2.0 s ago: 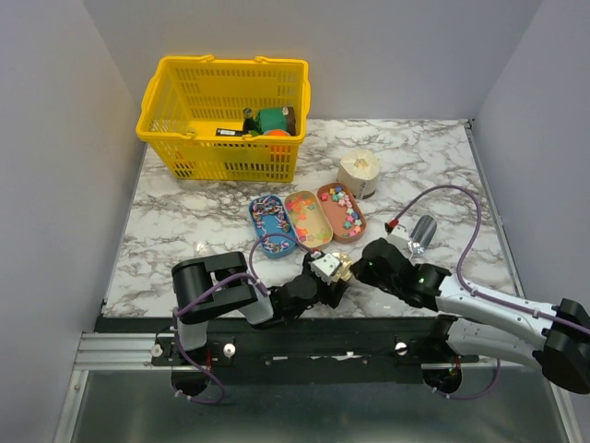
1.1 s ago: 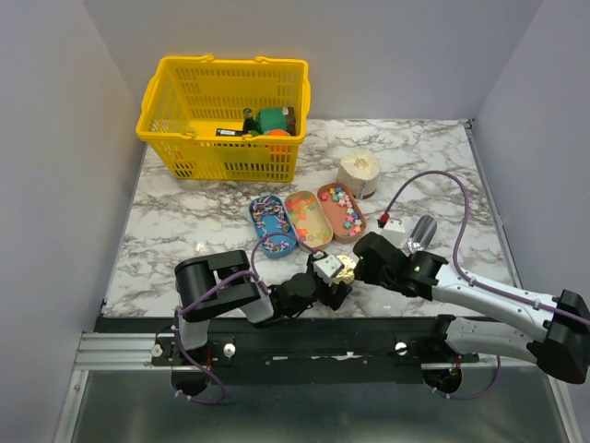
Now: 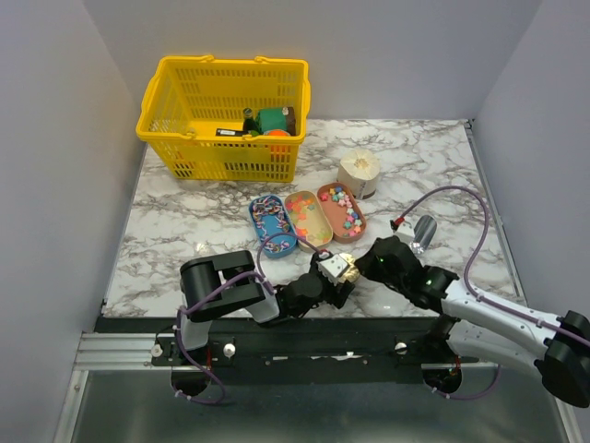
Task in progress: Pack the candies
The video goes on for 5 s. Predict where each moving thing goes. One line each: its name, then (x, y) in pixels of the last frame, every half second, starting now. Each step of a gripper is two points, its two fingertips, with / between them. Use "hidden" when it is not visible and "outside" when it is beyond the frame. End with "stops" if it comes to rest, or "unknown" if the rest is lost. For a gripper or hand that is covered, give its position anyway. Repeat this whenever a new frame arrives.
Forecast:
robot's right gripper: (356, 265)/(359, 266) (359, 274)/(362, 275) (364, 263)/(376, 267) (361, 258)/(362, 258) (361, 262)/(361, 262) (370, 284)/(376, 285) (359, 254)/(369, 255) (358, 256)/(361, 256) (360, 259)/(360, 259) (362, 281)/(364, 281) (366, 260)/(377, 263)

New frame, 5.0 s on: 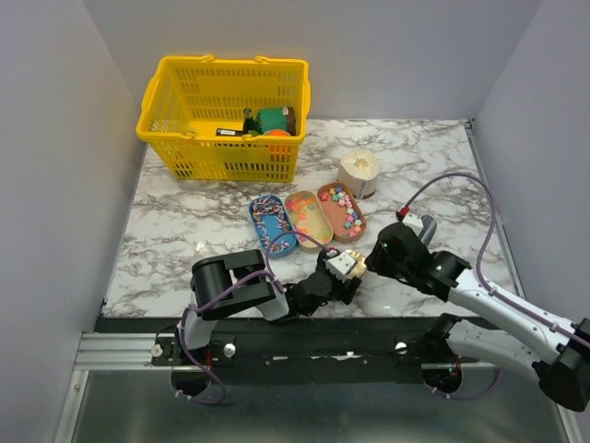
robot's left gripper: (339, 265)/(359, 282) (339, 265)/(358, 281) (338, 264)/(358, 281) (339, 264)/(359, 281) (340, 266)/(359, 283) (340, 266)/(359, 283) (339, 264)/(359, 281) (340, 262)/(360, 278) (342, 261)/(364, 278) (330, 269)/(351, 288) (298, 270)/(323, 285)
robot's right gripper: (366, 260)/(377, 263) (360, 257)/(364, 258) (361, 260)/(363, 261) (360, 275)/(361, 276) (359, 256)/(371, 260) (361, 260)/(366, 261) (361, 262)/(365, 263) (362, 260)/(366, 261) (364, 266)/(367, 267) (360, 270)/(372, 274) (365, 258)/(393, 266)

